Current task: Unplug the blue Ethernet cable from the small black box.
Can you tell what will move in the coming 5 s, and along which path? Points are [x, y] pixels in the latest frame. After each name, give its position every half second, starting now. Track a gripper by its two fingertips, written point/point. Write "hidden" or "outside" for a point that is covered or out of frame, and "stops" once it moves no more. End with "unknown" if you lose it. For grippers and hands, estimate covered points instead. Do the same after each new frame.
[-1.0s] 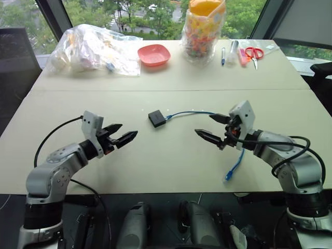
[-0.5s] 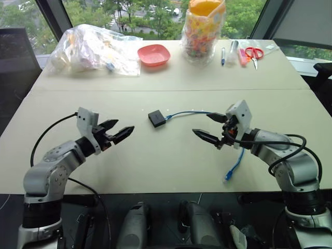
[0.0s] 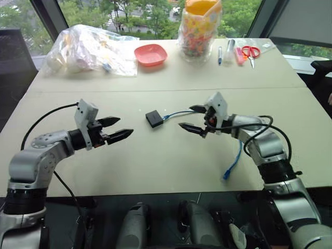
small black box: [154, 119] [152, 118] [154, 110] [163, 91] [162, 90] [164, 91] [161, 90] [165, 82] [165, 79] [168, 81] [167, 82]
blue Ethernet cable: [216, 133] [214, 134] [214, 134] [220, 126] [220, 126] [220, 127] [217, 125] [222, 120] [221, 118] [223, 119] [231, 122]
left gripper: [120, 119]/[133, 130] [115, 126]/[129, 137] [113, 120]/[128, 129] [132, 89]/[142, 96] [155, 83]/[162, 87] [161, 81]/[165, 86] [158, 81]/[161, 85] [162, 72]/[166, 74] [161, 69]/[165, 72] [164, 71]/[168, 74] [163, 72]/[167, 74]
right gripper: [189, 107]/[178, 124] [170, 109]/[164, 122] [165, 115]/[164, 117] [174, 96]/[174, 98] [174, 94]/[173, 97] [175, 97]/[174, 100] [187, 93]/[175, 97] [179, 91]/[176, 91] [177, 88]/[174, 87] [178, 85]/[175, 85] [179, 85]/[177, 86]

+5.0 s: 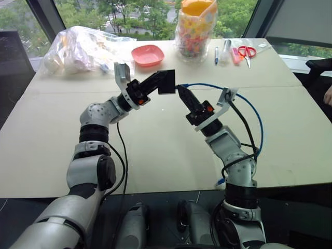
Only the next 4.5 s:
small black box: [167, 82] [160, 78] [161, 77] [156, 76] [165, 78] [159, 79] [140, 76] [172, 93] [183, 103] [186, 110]
blue Ethernet cable: [231, 122] [220, 118] [222, 116] [206, 112] [214, 112] [221, 114] [248, 123] [255, 132] [249, 136] [249, 136]
left gripper: [163, 72]/[167, 74] [157, 67]/[161, 70] [157, 67]/[160, 70] [151, 65]/[155, 68] [159, 67]/[163, 70] [153, 70]/[157, 72] [133, 68]/[138, 70] [171, 85]/[176, 88] [181, 96]/[191, 100] [182, 103]/[198, 107]
right gripper: [179, 85]/[177, 86] [176, 79]/[174, 80] [182, 78]/[179, 78] [182, 81]/[179, 80] [179, 78]/[176, 79] [186, 78]/[184, 78] [224, 77]/[222, 78] [232, 98]/[226, 100] [222, 109]/[205, 111] [219, 109]/[201, 112]

